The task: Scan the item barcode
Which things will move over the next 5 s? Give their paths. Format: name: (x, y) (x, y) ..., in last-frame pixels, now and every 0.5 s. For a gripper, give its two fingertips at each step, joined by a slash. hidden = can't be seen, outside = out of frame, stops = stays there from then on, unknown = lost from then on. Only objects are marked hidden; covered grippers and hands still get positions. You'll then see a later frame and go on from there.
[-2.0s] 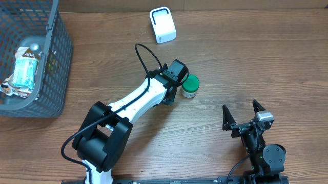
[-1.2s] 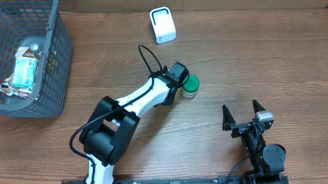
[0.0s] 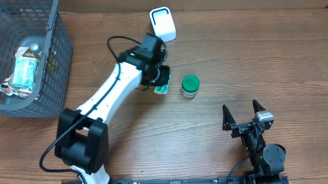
small teal and white tissue pack: (163, 84) (165, 82) (169, 88) (170, 91) (173, 91) stops
robot's left gripper: (164, 81)/(164, 81) (166, 79)/(166, 79) (169, 85)/(169, 85) (170, 91)/(170, 91) (173, 90)/(173, 90) (174, 87)/(174, 87) (175, 87)/(175, 87) (177, 88)/(177, 88) (174, 88)/(181, 85) (170, 88)/(179, 82) (159, 90)/(171, 84)

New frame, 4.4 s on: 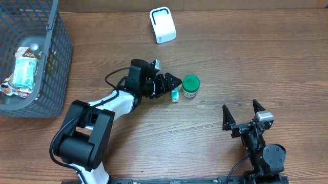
robot's left gripper: (171, 87)/(181, 82) (162, 91)/(173, 85) (149, 82)/(161, 78) (140, 91)/(140, 91) (143, 96)/(143, 96) (158, 93)/(158, 93) (166, 92)/(166, 92) (173, 93)/(173, 93) (175, 95)/(175, 95) (173, 94)/(173, 94) (172, 91)/(172, 91)

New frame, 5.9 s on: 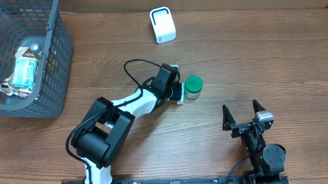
yellow bottle with silver cap: (44, 58) (44, 58) (44, 58) hidden hidden (44, 58) (44, 58) (44, 58) (22, 37) (17, 18) (71, 34)
robot's left gripper: (177, 89)/(177, 89) (173, 89)/(178, 90) (171, 87)/(171, 87) (152, 55)/(156, 56) outside (4, 36)/(29, 26) (29, 54)/(50, 48) (42, 58)/(52, 55) (33, 53)/(42, 50) outside (64, 35)/(76, 32)

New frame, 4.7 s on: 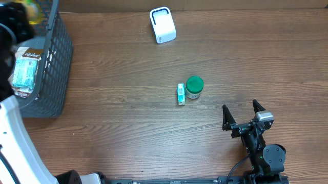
yellow bottle with silver cap: (29, 12) (98, 49) (138, 69) (147, 74) (151, 77) (151, 77) (150, 78) (154, 76) (158, 76) stops
robot's left gripper: (11, 16)/(24, 11) (88, 45)/(99, 43) (133, 63)/(142, 64) (149, 69)/(157, 70) (146, 73)/(154, 74) (145, 74)/(153, 75) (147, 74)/(155, 76) (149, 72)/(157, 72) (153, 73)/(161, 72) (150, 73)/(164, 72) (144, 72)/(168, 72)

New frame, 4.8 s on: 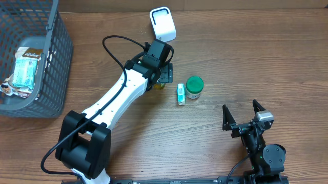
brown and cream snack bag: (22, 73) (22, 73) (22, 73) (22, 73) (22, 73) (22, 73) (22, 73) (22, 73) (22, 74) (7, 36) (48, 47)
robot's left gripper: (146, 74)/(167, 73) (145, 54)/(171, 58) (76, 7)/(109, 7) outside/(9, 22) (3, 72)/(32, 66) (10, 77)/(38, 74) (13, 77)/(40, 75) (17, 80)/(43, 78) (24, 83)/(31, 82) outside (46, 49)/(54, 46)

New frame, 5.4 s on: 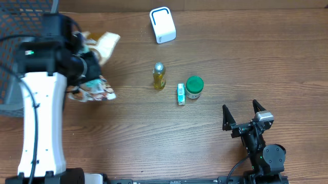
flat teal wipes packet: (89, 66) (122, 88) (136, 103) (134, 104) (133, 106) stops
brown and cream snack bag: (93, 67) (122, 88) (134, 100) (130, 103) (128, 107) stops
robot's left gripper: (93, 76)/(99, 74) (123, 99)/(129, 97) (129, 106)/(134, 104) (129, 109)/(134, 108) (121, 104)/(140, 100) (119, 107)/(137, 103) (122, 105)/(138, 101) (122, 106)/(138, 102) (121, 94)/(135, 91) (124, 110)/(132, 109) (129, 109)/(129, 109)

